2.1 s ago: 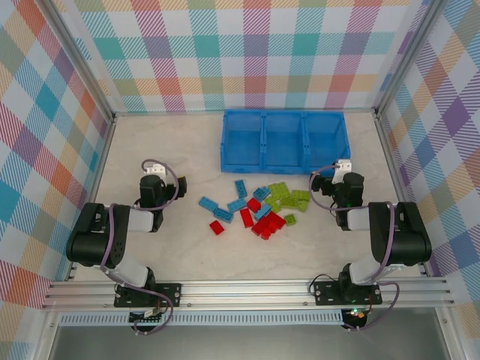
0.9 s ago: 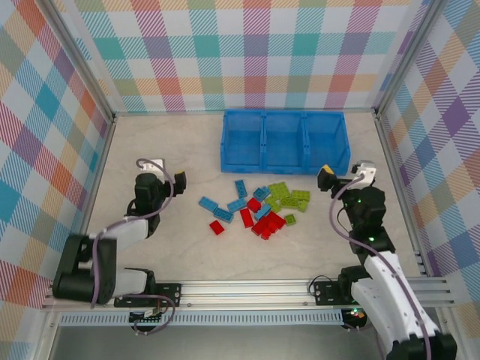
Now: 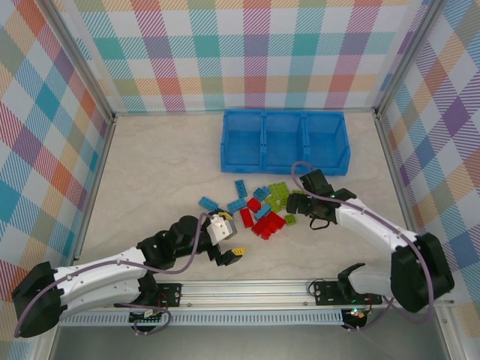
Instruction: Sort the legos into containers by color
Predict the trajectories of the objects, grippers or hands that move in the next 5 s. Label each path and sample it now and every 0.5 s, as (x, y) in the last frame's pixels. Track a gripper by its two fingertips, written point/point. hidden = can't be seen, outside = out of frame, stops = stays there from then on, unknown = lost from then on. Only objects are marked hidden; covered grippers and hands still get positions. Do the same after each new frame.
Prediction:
small blue brick: (260, 194) (260, 194) (260, 194) (260, 194) (260, 194) (260, 194) (260, 194) hidden hidden hidden (245, 147)
robot's left gripper: (232, 220)/(243, 248) (224, 215)/(238, 242) (224, 216)/(239, 242) (223, 214)/(238, 240) (212, 207)/(231, 231) (208, 195)/(233, 207) (246, 190)/(271, 199) (251, 193)/(264, 199) (255, 194)/(262, 197) (252, 167)/(260, 170) (237, 134)/(248, 134)
robot's right gripper: (293, 205)/(317, 210) (299, 200)/(309, 204) (306, 202)/(310, 204) (328, 145)/(332, 147) (317, 138)/(328, 143) (283, 173)/(300, 175) (277, 228)/(300, 226) (280, 230)/(303, 228) (277, 228)/(300, 226) stops

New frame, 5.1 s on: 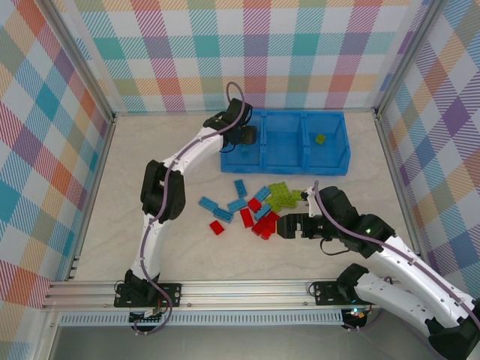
small red brick: (265, 235) hidden hidden hidden hidden hidden (282, 159) stops
robot's left gripper: (238, 134)/(251, 135) (231, 153)/(245, 156) (212, 213)/(225, 239) (213, 231)/(220, 262) (212, 233)/(217, 265) (207, 224)/(216, 255) (200, 220)/(213, 250) (198, 204)/(222, 222) (218, 194)/(242, 194) (231, 186)/(248, 184) (238, 188)/(245, 187)
robot's right gripper: (278, 226)/(300, 224) (273, 229)/(297, 228) (257, 233)/(279, 236) (263, 232)/(274, 235) (266, 223)/(271, 224) (280, 153)/(285, 154) (272, 148)/(283, 149) (275, 160)/(291, 159) (272, 212)/(293, 209) (269, 222)/(291, 217) (270, 221)/(293, 216)

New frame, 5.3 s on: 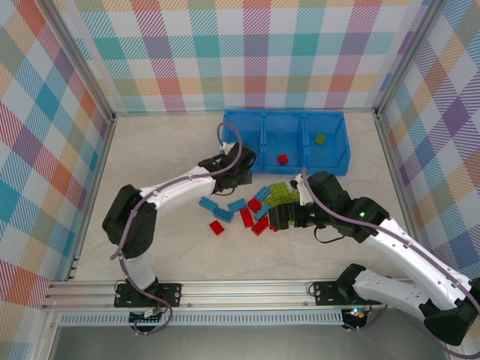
rounded red brick: (253, 205) (253, 205) (253, 205) hidden hidden hidden hidden hidden hidden (273, 155) (273, 155)
robot's left gripper: (237, 174)/(244, 173) (242, 139)/(249, 139) (239, 142)/(251, 142) (223, 161)/(238, 167) (205, 222)/(213, 245) (209, 228)/(214, 255) (210, 230)/(214, 260) (211, 229)/(214, 263) (205, 218)/(214, 250) (203, 216)/(214, 248) (208, 223)/(215, 256)
robot's right gripper: (271, 216)/(294, 212) (273, 215)/(296, 211) (274, 216)/(298, 213) (266, 218)/(285, 214) (248, 211)/(263, 204) (250, 210)/(260, 204) (248, 207)/(258, 202) (251, 205)/(258, 201) (278, 153)/(285, 151) (279, 146)/(291, 145) (300, 189)/(320, 193)

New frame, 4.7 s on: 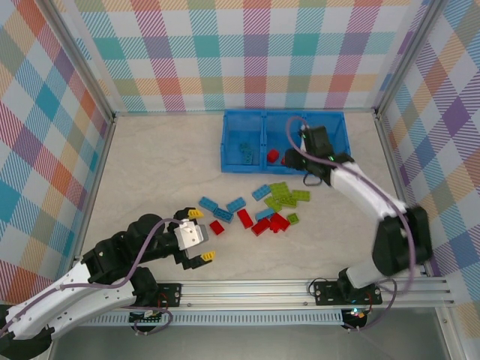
long green brick: (301, 195) hidden hidden hidden hidden (320, 146) (318, 153) stops
robot's left gripper: (204, 217)/(214, 249) (210, 224)/(215, 257) (209, 226)/(213, 261) (210, 227)/(214, 261) (209, 226)/(213, 260) (206, 222)/(213, 256) (205, 222)/(213, 255) (209, 191)/(232, 207) (254, 185)/(272, 193) (256, 185)/(269, 191) (259, 189)/(265, 192)
robot's right gripper: (290, 157)/(302, 158) (293, 195)/(319, 199) (290, 192)/(311, 193) (294, 193)/(309, 195) (315, 160)/(331, 164) (319, 138)/(334, 144) (317, 131)/(338, 140) (267, 207)/(288, 204) (273, 226)/(295, 223) (279, 232)/(301, 229) (277, 232)/(300, 230)

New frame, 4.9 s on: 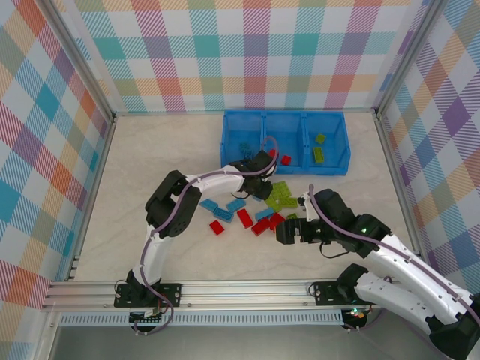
long blue brick: (261, 193) hidden hidden (239, 157) stops
small red brick: (217, 227) (217, 227) (217, 227) (217, 227) (217, 227) hidden hidden hidden hidden hidden (289, 155)
robot's left gripper: (259, 189)/(265, 192) (248, 161)/(255, 164) (237, 137)/(251, 139) (231, 140)/(247, 145) (174, 202)/(188, 222) (178, 233)/(185, 266) (181, 235)/(186, 268) (200, 211)/(212, 242) (201, 207)/(221, 228) (198, 209)/(218, 229) (200, 211)/(219, 233)
robot's right gripper: (277, 233)/(300, 230) (276, 230)/(299, 228) (277, 229)/(299, 226) (269, 232)/(292, 229) (218, 237)/(237, 229) (209, 232)/(226, 225) (214, 228)/(221, 225) (257, 171)/(265, 170) (278, 150)/(289, 150) (283, 163)/(301, 164) (275, 205)/(299, 206)

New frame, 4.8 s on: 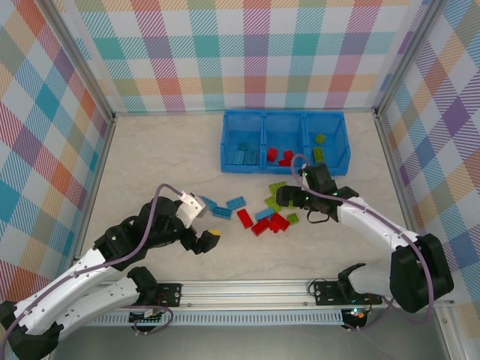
long green brick: (289, 202) hidden hidden hidden hidden hidden (313, 149) stops
long blue brick: (207, 203) (207, 203) (207, 203) (207, 203) (207, 203) (207, 203) (207, 203) hidden (207, 203) (207, 204) (210, 191)
large square green brick: (280, 190) (280, 190) (279, 188) (287, 185) (292, 184) (292, 184) (293, 184) hidden (293, 184) stops
robot's left gripper: (200, 210)/(219, 232) (197, 214)/(215, 236) (196, 213)/(214, 237) (195, 214)/(213, 237) (195, 214)/(213, 238) (196, 214)/(213, 238) (190, 210)/(211, 231) (182, 207)/(208, 202) (190, 207)/(210, 191) (199, 207)/(211, 199) (204, 195)/(211, 191)
robot's right gripper: (280, 196)/(304, 199) (276, 207)/(300, 207) (277, 202)/(297, 202) (275, 195)/(292, 196) (285, 184)/(301, 186) (320, 133)/(337, 139) (310, 132)/(334, 140) (251, 205)/(267, 198) (238, 230)/(257, 220) (250, 233)/(270, 224) (250, 230)/(270, 222)

